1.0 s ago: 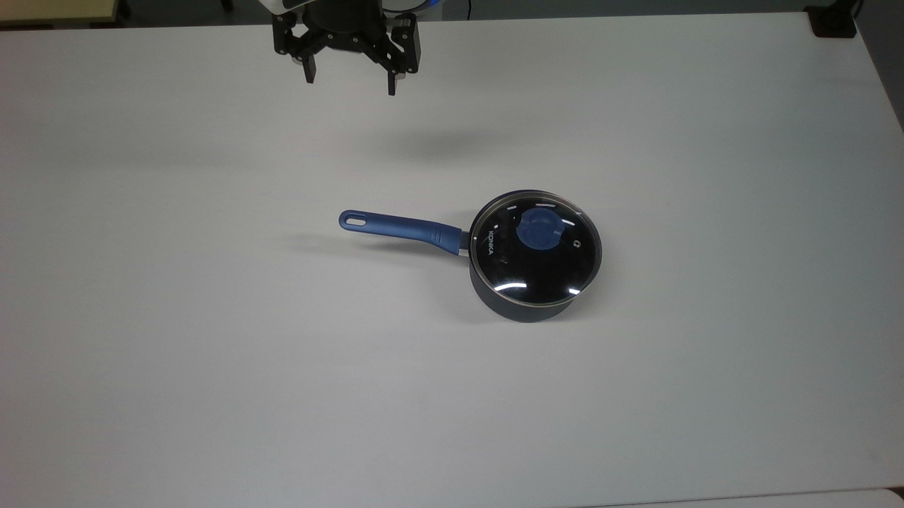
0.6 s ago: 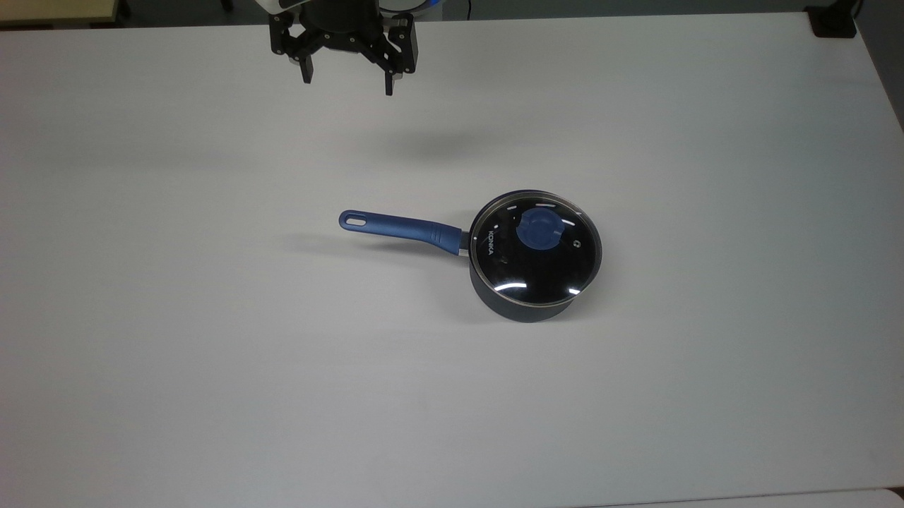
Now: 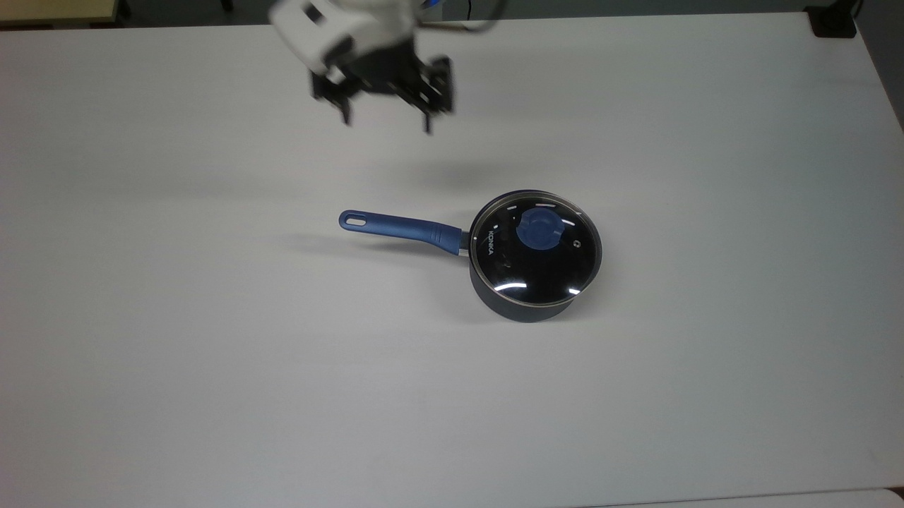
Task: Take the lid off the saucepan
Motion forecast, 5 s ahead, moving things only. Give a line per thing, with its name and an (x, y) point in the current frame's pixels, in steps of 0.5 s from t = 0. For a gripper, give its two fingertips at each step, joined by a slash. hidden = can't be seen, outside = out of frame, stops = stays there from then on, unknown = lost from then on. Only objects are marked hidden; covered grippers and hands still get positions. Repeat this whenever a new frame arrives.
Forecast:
glass lid with blue knob: (535, 247) (535, 247) (535, 247) (540, 247) (553, 247) (539, 227) (456, 190) (415, 169) (416, 164) (399, 160) (358, 163)
black saucepan with blue handle: (514, 253) (514, 253) (514, 253) (514, 253) (514, 253) (514, 253) (514, 253) (496, 260) (487, 278) stops
gripper: (353, 120)/(426, 128) (485, 225)/(555, 238) (509, 227)/(578, 240) (514, 232)/(575, 243) (528, 237)/(571, 244) (513, 218)/(555, 225) (429, 174)/(468, 181) (391, 152)/(428, 158) (393, 149)/(430, 155) (381, 141)/(419, 148) (313, 140)/(351, 148)

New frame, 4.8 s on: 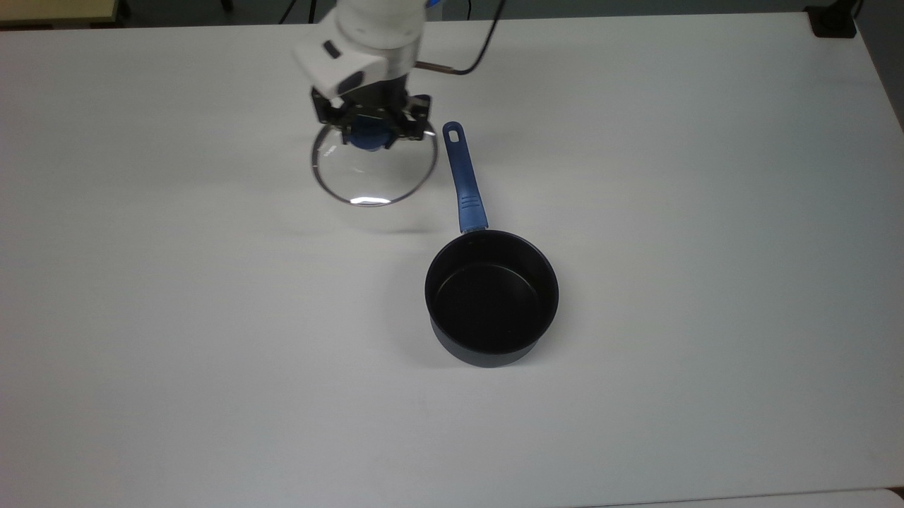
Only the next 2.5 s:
glass lid with blue knob: (374, 154) (329, 179) (318, 189) (320, 193) stops
gripper: (345, 138)/(384, 145) (292, 166)/(328, 174) (296, 174)/(331, 181) (298, 178)/(333, 185) (279, 180)/(340, 194) (275, 104)/(345, 123)

